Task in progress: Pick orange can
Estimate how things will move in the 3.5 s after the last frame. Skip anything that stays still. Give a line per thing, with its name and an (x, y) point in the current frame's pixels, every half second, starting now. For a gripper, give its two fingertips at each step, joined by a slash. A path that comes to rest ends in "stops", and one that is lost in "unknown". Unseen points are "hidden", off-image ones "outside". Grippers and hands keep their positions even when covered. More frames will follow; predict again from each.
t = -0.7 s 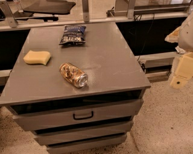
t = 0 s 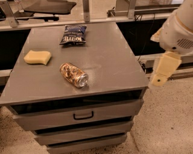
orange can: (74, 75) (74, 75) (74, 75) (74, 75) (74, 75) (75, 65) (77, 55) (78, 48)
robot gripper: (154, 88)/(151, 39) (125, 87)/(126, 43) (96, 86)/(101, 47) (74, 86)/(82, 52) (65, 88)/(75, 58) (69, 76)/(76, 52) (73, 63)/(78, 46) (76, 55)/(79, 42)

